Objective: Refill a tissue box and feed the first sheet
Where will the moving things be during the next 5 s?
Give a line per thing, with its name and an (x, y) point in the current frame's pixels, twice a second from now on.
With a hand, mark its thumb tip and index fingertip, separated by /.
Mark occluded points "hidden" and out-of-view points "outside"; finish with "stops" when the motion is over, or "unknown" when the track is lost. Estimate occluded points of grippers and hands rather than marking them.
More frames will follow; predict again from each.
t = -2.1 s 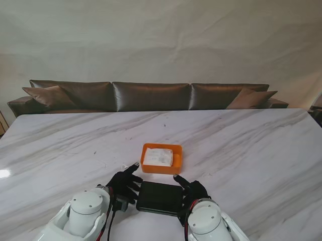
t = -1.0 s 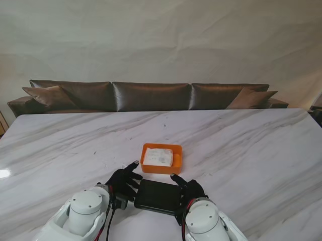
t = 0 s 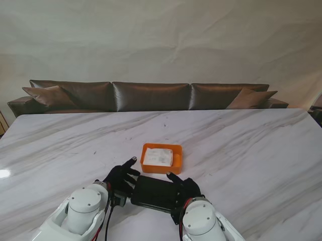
dark green lid: (155, 195) (154, 193) (153, 188) (155, 180) (156, 172) (158, 165) (160, 159) (161, 154) stops
left black-gloved robot hand: (135, 158)/(140, 174) (134, 156)/(139, 171) (134, 151)/(138, 166) (135, 142)/(140, 158) (137, 135)/(142, 151) (140, 128)/(144, 145) (142, 123)/(146, 140) (144, 121)/(147, 137) stops
right black-gloved robot hand: (168, 173)/(175, 187) (167, 171)/(175, 185) (167, 167)/(174, 181) (167, 161)/(175, 173) (168, 154)/(176, 166) (169, 147)/(178, 159) (171, 140)/(180, 152) (171, 133)/(180, 146) (172, 128)/(181, 144) stops

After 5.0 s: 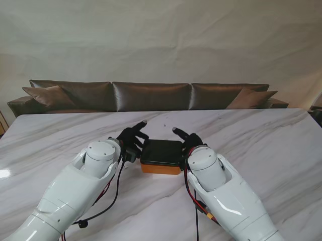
left black-gloved robot hand: (146, 122)/(148, 138) (146, 123)/(148, 140) (146, 127)/(147, 144) (146, 128)/(147, 144) (145, 130)/(145, 145) (142, 134)/(141, 147) (139, 147)/(139, 150) (134, 163)/(131, 153) (138, 168)/(135, 159) (141, 169)/(139, 159) (143, 167)/(140, 159)
right black-gloved robot hand: (174, 129)/(182, 145) (173, 130)/(181, 146) (173, 131)/(181, 147) (173, 131)/(180, 148) (173, 132)/(181, 149) (175, 137)/(184, 149) (177, 156)/(187, 154) (178, 167)/(188, 158) (177, 169)/(186, 163) (175, 168)/(183, 163) (173, 167)/(181, 162)

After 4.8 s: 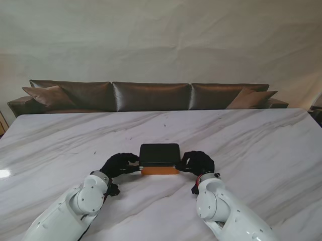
left black-gloved robot hand: (142, 168)/(140, 159) (143, 167)/(140, 159) (143, 168)/(140, 160) (143, 165)/(140, 160) (142, 159)/(138, 160) (143, 158)/(139, 161) (145, 159)/(140, 161) (145, 159)/(139, 160) (144, 157)/(138, 160) (140, 152)/(133, 159) (143, 147)/(135, 153)
right black-gloved robot hand: (174, 167)/(182, 162) (172, 167)/(181, 162) (171, 167)/(180, 162) (172, 165)/(181, 167) (173, 161)/(183, 167) (174, 159)/(182, 162) (173, 160)/(180, 158) (173, 160)/(180, 157) (173, 160)/(181, 161) (175, 158)/(185, 164) (173, 151)/(183, 158)

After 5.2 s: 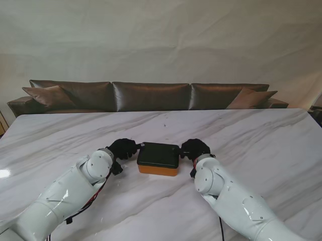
orange tissue box: (158, 161) (158, 161) (159, 161) (159, 161) (159, 161) (160, 161) (160, 162) (159, 162) (159, 160) (164, 163) (165, 164)
white tissue pack: hidden hidden hidden hidden hidden hidden hidden (159, 170) (161, 166) (166, 167) (168, 168)
left black-gloved robot hand: (144, 145)/(135, 151) (146, 145)/(137, 148) (145, 147)/(137, 153) (143, 146)/(139, 151) (139, 168)/(134, 154) (147, 171)/(141, 156) (149, 164)/(140, 154) (150, 157)/(139, 153) (146, 152)/(137, 160) (136, 150)/(132, 161) (140, 161)/(134, 159)
right black-gloved robot hand: (173, 149)/(182, 156) (173, 150)/(181, 152) (174, 148)/(183, 155) (177, 149)/(185, 158) (179, 173)/(190, 161) (173, 175)/(183, 164) (170, 171)/(182, 163) (168, 168)/(181, 163) (171, 159)/(182, 165) (178, 156)/(188, 165) (183, 163)/(191, 161)

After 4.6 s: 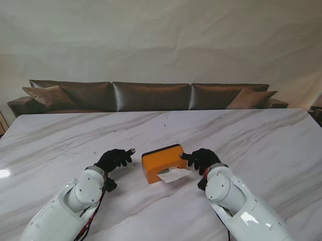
dark green lid: (163, 158) (163, 158) (163, 158) (164, 158) (165, 156) (165, 155) (164, 155) (163, 159) (160, 175) stops
orange tissue box: (165, 164) (165, 164) (165, 164) (167, 163) (168, 161) (167, 161) (165, 161) (163, 162) (160, 168) stops
white tissue pack: (168, 168) (168, 168) (168, 168) (170, 167) (170, 166) (168, 165) (166, 165) (163, 164) (160, 164) stops
left black-gloved robot hand: (134, 150)/(131, 161) (141, 164)/(135, 159) (146, 173)/(138, 158) (146, 175)/(139, 162) (153, 181)/(146, 168) (153, 178)/(147, 166) (151, 172)/(145, 163) (150, 166)/(143, 161) (150, 160)/(139, 161) (144, 163)/(135, 163) (134, 167)/(128, 162)
right black-gloved robot hand: (180, 155)/(189, 165) (184, 165)/(191, 160) (185, 171)/(192, 156) (182, 169)/(190, 156) (181, 169)/(190, 157) (180, 169)/(189, 159) (178, 170)/(187, 161) (176, 169)/(185, 164) (173, 163)/(183, 170) (174, 163)/(184, 169) (181, 161)/(190, 158)

